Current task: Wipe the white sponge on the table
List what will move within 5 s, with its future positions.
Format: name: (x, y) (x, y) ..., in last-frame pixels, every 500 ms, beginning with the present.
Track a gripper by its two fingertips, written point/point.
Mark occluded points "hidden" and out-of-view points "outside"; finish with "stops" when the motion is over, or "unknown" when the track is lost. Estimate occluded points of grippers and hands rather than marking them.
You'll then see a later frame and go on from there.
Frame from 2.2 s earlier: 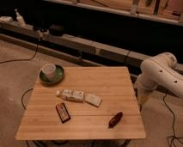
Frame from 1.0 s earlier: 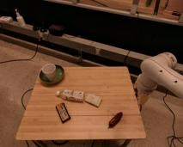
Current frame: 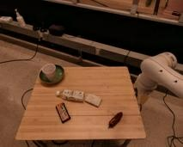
white sponge: (93, 100) (93, 100) (93, 100) (93, 100) (93, 100) (93, 100) (93, 100) (93, 100) (95, 100) (97, 100) (106, 102)
robot's right gripper: (140, 104)/(136, 87) (120, 98)/(114, 82) (108, 99)/(103, 84) (104, 97)/(100, 83) (102, 98)/(97, 84) (101, 98)/(96, 85) (98, 102)/(93, 89) (95, 105)/(90, 92) (93, 103)/(91, 96) (97, 100)/(96, 95) (105, 102)/(104, 97)

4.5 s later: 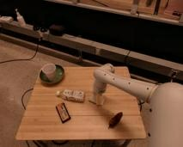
white sponge: (97, 100) (106, 102) (114, 104) (117, 100) (112, 95) (104, 92) (95, 91) (90, 96) (92, 102) (99, 105) (106, 108)
robot's right gripper: (97, 100)/(96, 95) (105, 102)/(104, 97) (115, 105)/(114, 99) (117, 100)/(116, 95) (112, 95)/(111, 90) (105, 90)/(104, 86) (94, 92)/(92, 87) (89, 97)/(87, 92) (91, 102)/(89, 97) (97, 110)/(95, 105) (105, 110)/(104, 104)

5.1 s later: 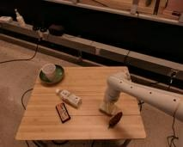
white sponge: (108, 109) (114, 103) (116, 96) (113, 90) (103, 89) (91, 90) (92, 99) (93, 108) (105, 112) (115, 105) (118, 97)
robot's right gripper: (108, 108)/(106, 103) (114, 103)/(114, 98) (116, 95)/(116, 90) (113, 89)/(112, 84) (102, 86)/(101, 82) (91, 91)/(89, 86) (88, 98)/(86, 94) (93, 108)/(91, 103) (105, 111)/(103, 105) (115, 105)/(114, 99) (118, 97)/(118, 92)

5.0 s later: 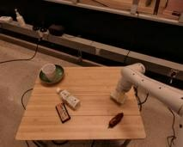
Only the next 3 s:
white sponge: (118, 97) (112, 92) (104, 88) (95, 91) (94, 100) (98, 108) (110, 110)
robot's right gripper: (118, 97)/(118, 92) (112, 91)/(112, 86) (103, 88)/(103, 83) (93, 91)/(92, 87) (91, 99)/(88, 94) (98, 110)/(95, 105) (113, 109)/(112, 103)

